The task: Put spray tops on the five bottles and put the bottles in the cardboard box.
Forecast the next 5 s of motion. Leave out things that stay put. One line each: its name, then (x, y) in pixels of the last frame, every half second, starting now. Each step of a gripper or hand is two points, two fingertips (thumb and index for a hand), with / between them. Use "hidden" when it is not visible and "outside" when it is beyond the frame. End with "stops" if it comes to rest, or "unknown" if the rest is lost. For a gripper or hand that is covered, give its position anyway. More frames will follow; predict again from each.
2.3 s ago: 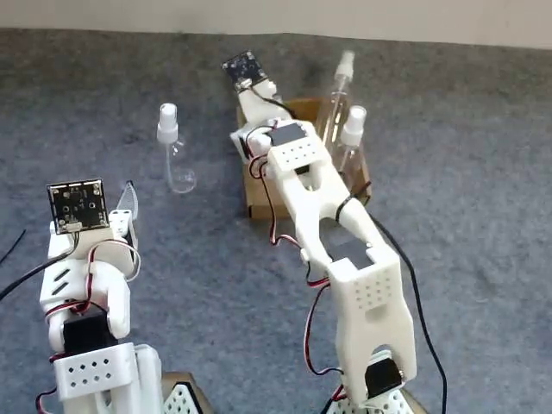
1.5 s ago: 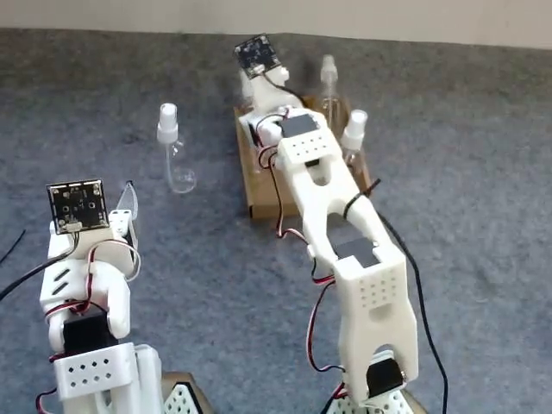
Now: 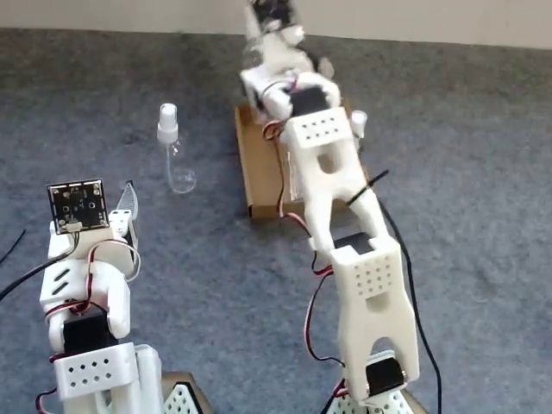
clear spray bottle with white top: (261, 62) (276, 69) (282, 73) (261, 85) (255, 66) (245, 67) (232, 76) (231, 92) (234, 110) (242, 107) (252, 90)
left gripper: (85, 187)/(130, 182) (85, 187)/(130, 181) (86, 186)/(130, 180) (89, 190)/(134, 186) (91, 193)/(136, 191) (124, 190)/(180, 203) (164, 184)/(234, 218) (187, 159)/(253, 195) (190, 148)/(254, 183) (159, 168)/(229, 192) (113, 200)/(189, 208)
right gripper: (251, 76)/(280, 66) (265, 82)/(295, 73) (271, 91)/(302, 82) (253, 117)/(283, 107) (243, 96)/(274, 86) (228, 95)/(267, 80) (211, 101)/(259, 81) (210, 123)/(258, 99) (211, 138)/(262, 113) (220, 129)/(266, 110) (233, 110)/(270, 97)

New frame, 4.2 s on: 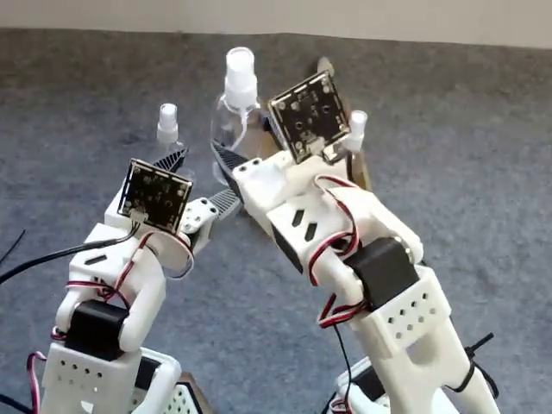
clear spray bottle with white top: (236, 117) (246, 100) (255, 83) (256, 91) (257, 100) (259, 108) stops
left gripper: (187, 149)/(253, 183) (141, 181)/(213, 199) (95, 212)/(173, 215) (95, 212)/(173, 215) (95, 212)/(173, 215) (95, 212)/(173, 215) (95, 212)/(173, 215) (96, 213)/(174, 216) (98, 214)/(175, 218) (100, 215)/(177, 221) (103, 214)/(178, 219)
right gripper: (211, 141)/(264, 117) (225, 122)/(268, 105) (239, 103)/(272, 92) (240, 111)/(272, 101) (240, 119)/(272, 110) (241, 127)/(276, 116) (242, 118)/(284, 107) (261, 96)/(306, 88) (305, 91)/(350, 85) (348, 86)/(395, 82) (355, 89)/(404, 85)

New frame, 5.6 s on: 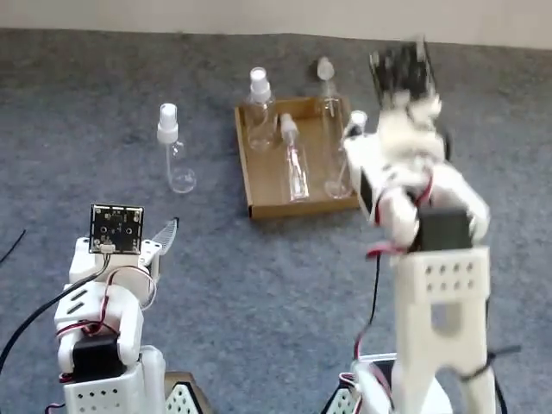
clear spray bottle with white top: (347, 155) (346, 155) (345, 154) (367, 146) (421, 129) (466, 117) (473, 131) (480, 144) stops
right gripper: (354, 128)/(414, 121) (342, 138)/(394, 133) (331, 148)/(374, 145) (345, 146)/(382, 147) (397, 129)/(433, 134) (441, 117)/(477, 127) (451, 126)/(496, 141) (460, 135)/(515, 155) (446, 111)/(507, 127) (385, 90)/(444, 95) (309, 96)/(357, 91)

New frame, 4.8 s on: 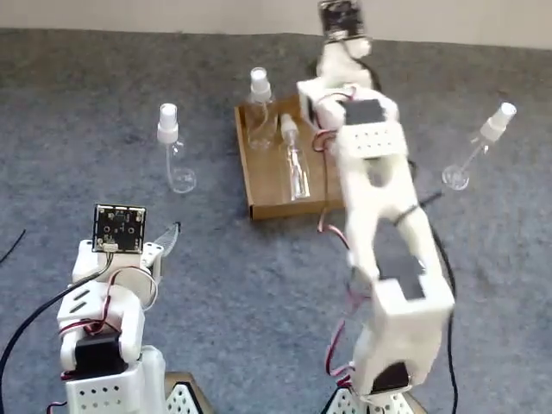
clear bottle body: hidden hidden hidden hidden (383, 121) (470, 103) hidden hidden hidden (403, 248) (403, 248)
left gripper: (104, 216)/(179, 223) (104, 216)/(179, 223) (104, 216)/(179, 223) (104, 216)/(179, 223) (104, 216)/(179, 223) (104, 216)/(179, 223) (106, 217)/(180, 225) (104, 221)/(176, 228) (87, 236)/(156, 235) (86, 245)/(155, 243) (95, 266)/(163, 264)
right gripper: (312, 89)/(362, 83) (304, 108)/(350, 103) (317, 110)/(348, 106) (339, 104)/(365, 102) (367, 92)/(394, 92) (460, 88)/(488, 95) (416, 181)/(444, 184) (386, 249)/(424, 246) (387, 242)/(451, 245) (377, 238)/(415, 240) (376, 245)/(389, 246)

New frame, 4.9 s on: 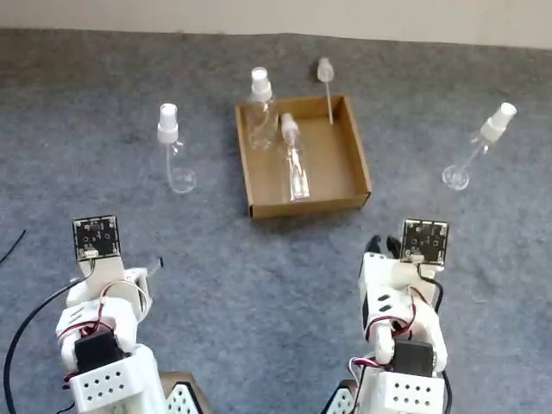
white spray top with tube: (328, 90) (328, 90) (328, 90) (328, 90) (328, 90) (423, 110) (463, 187) (484, 269) (478, 267) (473, 266) (473, 266)
left gripper: (93, 260)/(161, 259) (102, 286)/(170, 283) (103, 292)/(172, 288) stops
right gripper: (376, 235)/(389, 237) (377, 281)/(388, 282) (377, 290)/(388, 291) stops
human hand: outside outside outside (414, 110)/(429, 100) (304, 105)/(328, 102) (405, 141)/(420, 129) (473, 205)/(485, 191) outside outside outside outside

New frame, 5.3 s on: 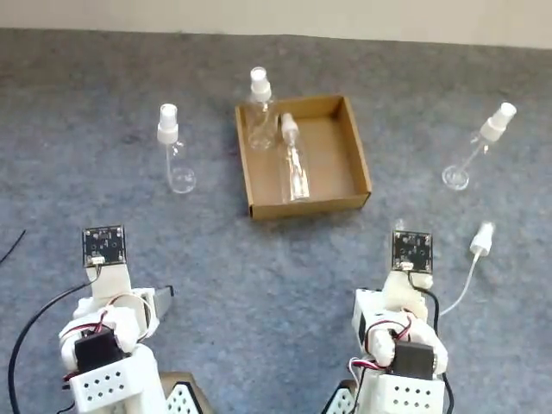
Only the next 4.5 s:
right gripper: (377, 290)/(388, 291) (377, 290)/(388, 291) (377, 290)/(388, 291) (377, 290)/(388, 291) (347, 286)/(360, 285) (344, 262)/(357, 260) (348, 233)/(363, 229) (300, 184)/(316, 179) (274, 168)/(300, 159) (282, 169)/(310, 162)

